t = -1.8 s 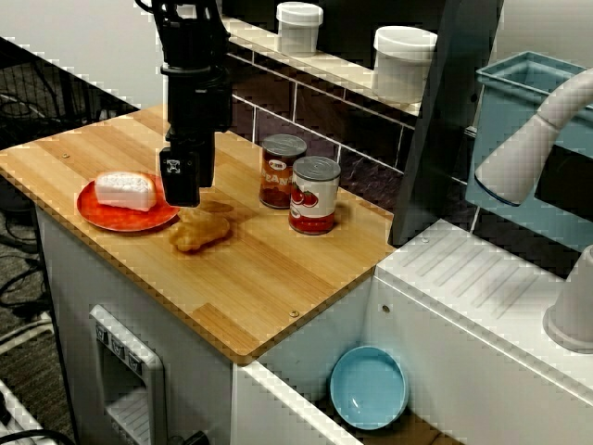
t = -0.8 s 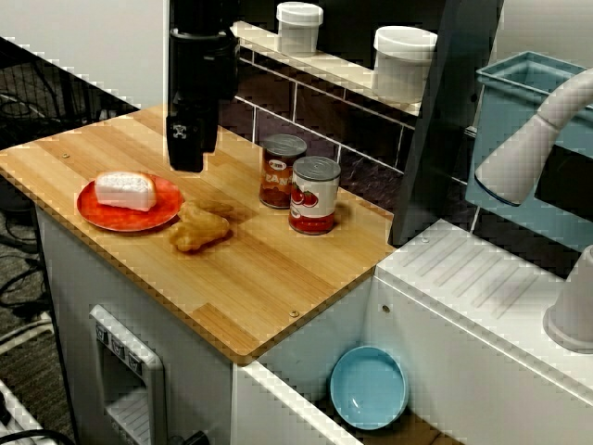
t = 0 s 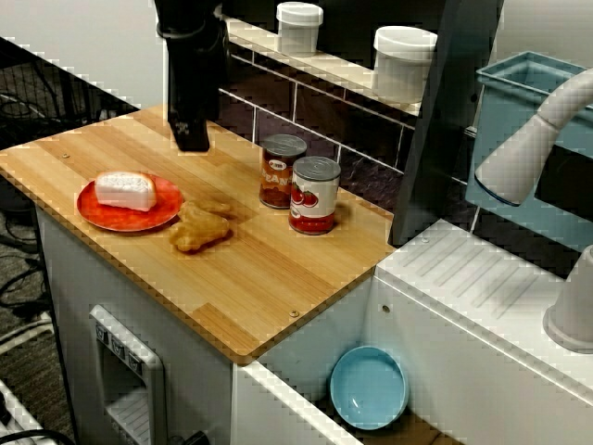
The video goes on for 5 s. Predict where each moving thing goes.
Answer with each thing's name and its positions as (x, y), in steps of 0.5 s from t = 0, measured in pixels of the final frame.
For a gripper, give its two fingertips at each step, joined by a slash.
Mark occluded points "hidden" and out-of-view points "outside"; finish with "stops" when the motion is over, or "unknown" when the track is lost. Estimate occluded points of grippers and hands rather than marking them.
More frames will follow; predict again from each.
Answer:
orange can of beans: (282, 172) (282, 172) (282, 172) (282, 172) (282, 172) (289, 187) (313, 224) (343, 282) (377, 382) (394, 424) (396, 424)
red and white tomato can: (314, 195) (314, 195) (314, 195) (314, 195) (314, 195) (327, 206) (347, 216) (365, 223) (372, 228) stops
blue bowl: (369, 388) (369, 388) (369, 388) (369, 388) (369, 388) (369, 388) (369, 388) (369, 388) (372, 390) (379, 396) (379, 396)
black robot gripper: (195, 149)/(208, 120) (190, 145)/(215, 122) (206, 156)/(233, 135) (220, 158)/(248, 143) (236, 167)/(263, 151) (248, 181)/(277, 166) (274, 219)/(305, 202) (302, 258)/(334, 238) (316, 266)/(350, 248) (307, 252)/(344, 236) (263, 215)/(301, 197)

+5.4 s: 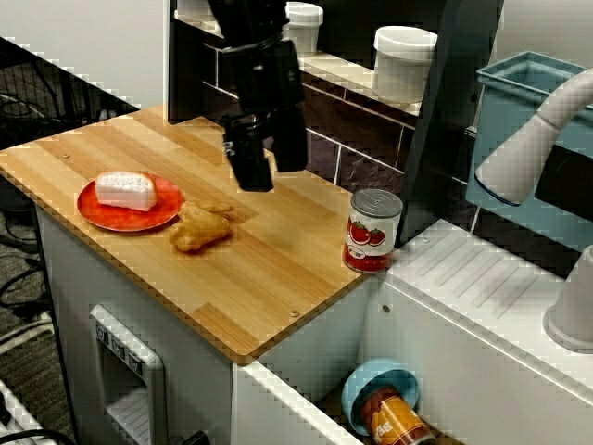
red and white tomato can: (372, 231) (372, 231) (372, 231) (372, 231) (372, 231) (389, 378) (400, 427) (404, 437) stops
black robot gripper: (257, 188)/(292, 168) (290, 183)/(317, 163) (309, 196)/(334, 177) (319, 205)/(345, 188) (335, 207)/(362, 192) (334, 238)/(367, 227) (298, 232)/(336, 224) (250, 230)/(286, 219) (215, 234)/(243, 216) (196, 231)/(218, 210) (164, 214)/(185, 193)

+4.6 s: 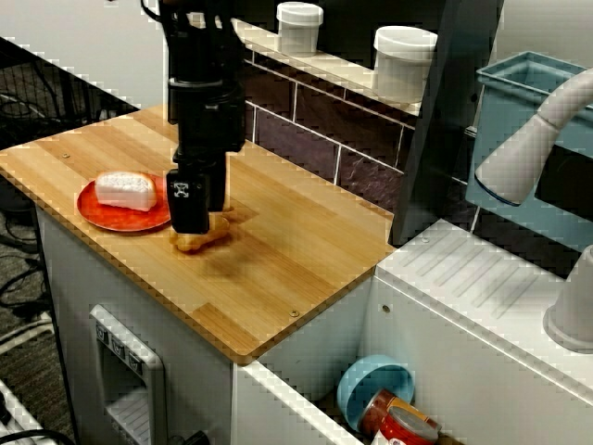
black robot gripper: (192, 231)/(213, 210) (157, 210)/(178, 189) (122, 189)/(144, 168) (98, 179)/(116, 154) (100, 178)/(115, 151) (114, 180)/(125, 153) (121, 183)/(130, 156) (123, 185)/(132, 159) (120, 190)/(129, 163) (117, 198)/(127, 171) (121, 205)/(130, 178)

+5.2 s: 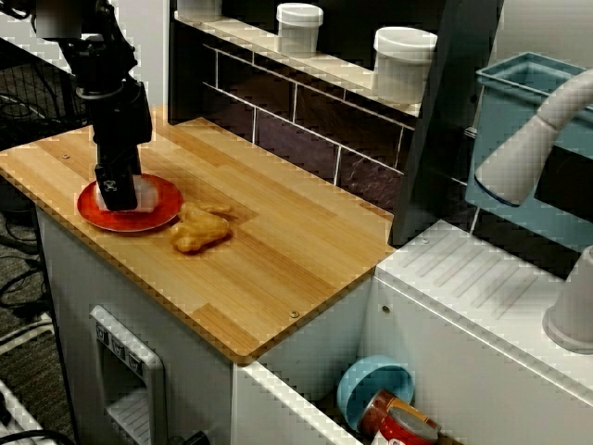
white bread slice: (127, 193) (144, 180) (209, 172) (256, 206) (275, 222) (287, 241) stops
black robot gripper: (122, 208)/(131, 182) (139, 193)/(148, 169) (203, 184)/(214, 161) (248, 218)/(263, 193) (263, 232)/(279, 207) (265, 247)/(284, 220) (246, 233)/(265, 210) (208, 203)/(232, 184) (176, 202)/(213, 187) (181, 199)/(213, 184) (186, 209)/(215, 189)

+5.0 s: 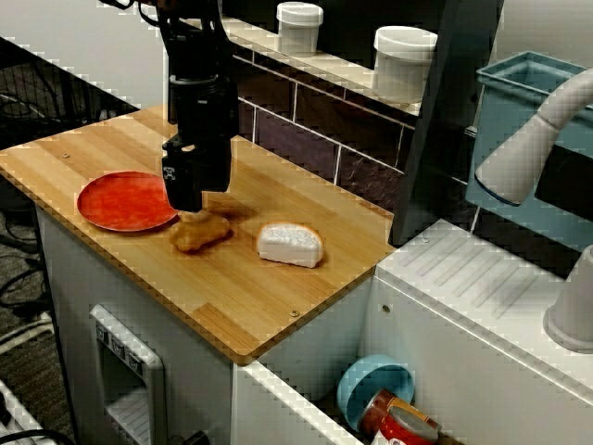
white bread slice: (290, 245) (290, 245) (290, 245) (290, 245) (290, 245) (290, 245) (290, 245) (295, 245) (311, 247) stops
toy fried chicken wing: (200, 226) (200, 226) (200, 226) (201, 227) (201, 227) (205, 228) (212, 227) (222, 226) (245, 224) stops
black robot gripper: (186, 209)/(215, 189) (186, 212)/(213, 190) (187, 215)/(212, 191) (188, 218)/(213, 195) (188, 219)/(213, 196) (186, 222)/(211, 197) (185, 224)/(208, 202) (187, 223)/(204, 208) (187, 217)/(199, 211) (183, 211)/(194, 205) (183, 196)/(204, 184)

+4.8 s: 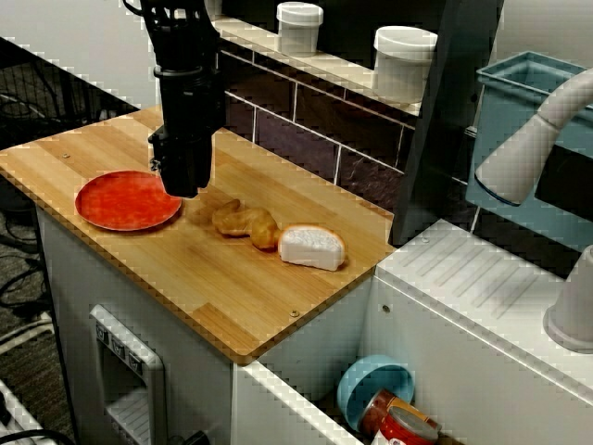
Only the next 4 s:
black robot gripper: (181, 195)/(198, 185) (187, 197)/(212, 181) (197, 204)/(224, 183) (212, 217)/(234, 194) (221, 221)/(239, 196) (231, 214)/(246, 188) (239, 212)/(251, 186) (238, 215)/(251, 189) (236, 223)/(248, 197)

